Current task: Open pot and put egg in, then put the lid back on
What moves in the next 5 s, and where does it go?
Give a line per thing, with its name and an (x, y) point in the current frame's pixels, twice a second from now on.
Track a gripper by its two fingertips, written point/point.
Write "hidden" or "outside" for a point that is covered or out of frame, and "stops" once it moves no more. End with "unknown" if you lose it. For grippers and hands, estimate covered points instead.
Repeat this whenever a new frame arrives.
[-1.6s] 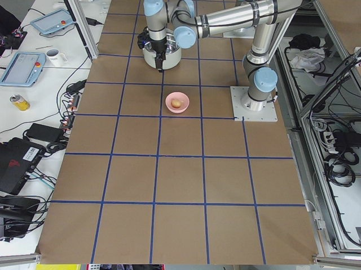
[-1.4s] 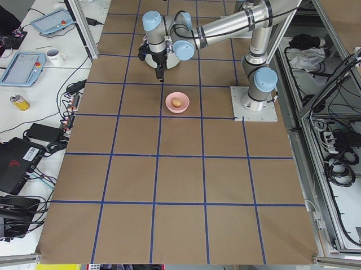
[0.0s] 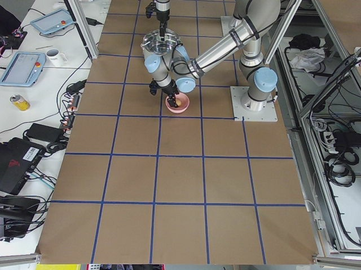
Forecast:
brown egg: (177, 103) (177, 103) (177, 103) (177, 103) (177, 103) (178, 103) (176, 99) (175, 92) (172, 82) (169, 68) (165, 54)
glass pot lid: (162, 41) (161, 39) (161, 37) (161, 31) (162, 14) (164, 0) (164, 0) (164, 0) (164, 0) hidden hidden
robot's left gripper: (177, 107)/(178, 95) (178, 108)/(178, 96) (177, 109)/(178, 97) (177, 109)/(178, 98) (177, 110)/(177, 99) (177, 109)/(177, 102) (177, 107)/(177, 101) (173, 92)/(173, 86) (165, 62)/(165, 56) (163, 45)/(163, 40) (162, 48)/(161, 42)
robot's right gripper: (163, 41)/(164, 34) (162, 41)/(164, 35) (162, 39)/(163, 35) (160, 27)/(161, 23) (162, 2)/outside outside stops

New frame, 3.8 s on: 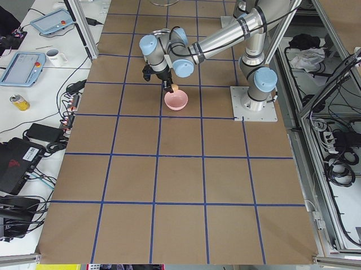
brown egg: (174, 88) (170, 74) (167, 60) (163, 46) (162, 51) stops
glass pot lid: (164, 0) hidden hidden hidden hidden hidden hidden hidden (162, 21) (163, 27) (163, 35)
robot's left gripper: (167, 75)/(167, 69) (164, 51)/(163, 45) (162, 45)/(162, 39) (162, 51)/(162, 46) (164, 54)/(163, 49) (163, 52)/(162, 42) (166, 43)/(165, 32) (172, 42)/(171, 31) (171, 50)/(171, 39) stops
robot's right gripper: outside outside outside outside outside outside outside outside (163, 12)/(164, 8) (164, 30)/(165, 26) (164, 37)/(165, 33)

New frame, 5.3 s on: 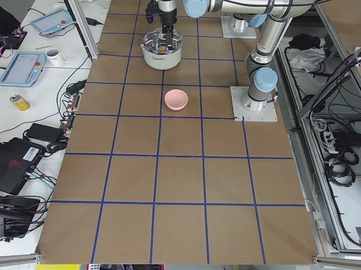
robot's right gripper: (165, 39)/(165, 34) (164, 38)/(165, 34) (165, 39)/(165, 35) (164, 40)/(165, 36) (163, 40)/(163, 36) (163, 40)/(163, 36) (164, 40)/(164, 36) (164, 41)/(164, 36) (162, 40)/(162, 36) (161, 39)/(161, 34) (162, 36)/(161, 27)

